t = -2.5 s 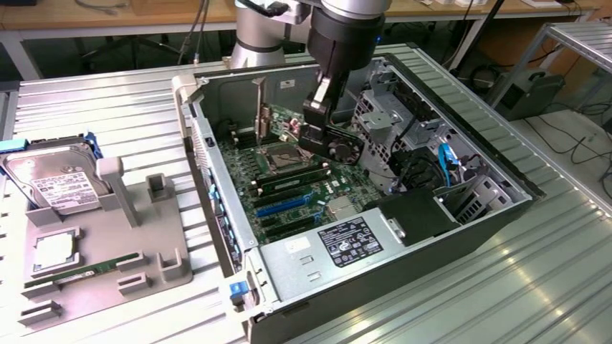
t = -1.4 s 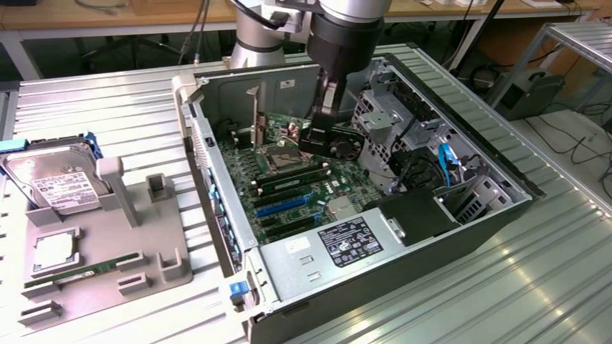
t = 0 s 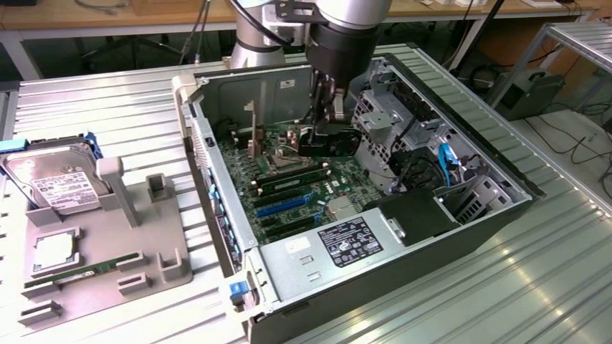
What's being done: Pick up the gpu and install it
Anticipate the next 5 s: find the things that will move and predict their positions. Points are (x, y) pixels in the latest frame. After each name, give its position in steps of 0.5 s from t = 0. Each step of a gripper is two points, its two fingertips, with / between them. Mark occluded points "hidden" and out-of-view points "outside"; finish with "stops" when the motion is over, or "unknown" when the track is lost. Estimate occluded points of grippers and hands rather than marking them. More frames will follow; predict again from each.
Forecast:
graphics card with black fan: (304, 140) (302, 143) (299, 147) (296, 151) (294, 156) (292, 161) (288, 173) (284, 189) (282, 195) stops
gripper: (315, 133)/(317, 142) (313, 137)/(316, 145) (311, 139)/(315, 147) (303, 142)/(307, 151) (302, 147)/(307, 156) (302, 154)/(306, 163) (299, 161)/(304, 169) (289, 183)/(293, 191) (284, 188)/(287, 197) stops

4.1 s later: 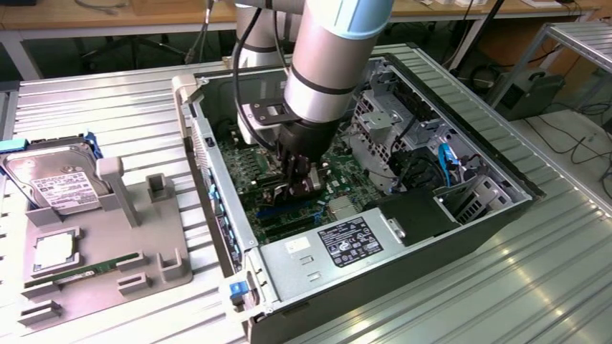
gripper: (284, 189)/(288, 197) (284, 189)/(288, 197) (284, 190)/(288, 198) (284, 190)/(288, 199) (284, 190)/(288, 199) (284, 190)/(288, 199) (283, 189)/(288, 200) (283, 187)/(289, 202) (283, 185)/(290, 200) (284, 177)/(291, 193) (285, 173)/(292, 188)

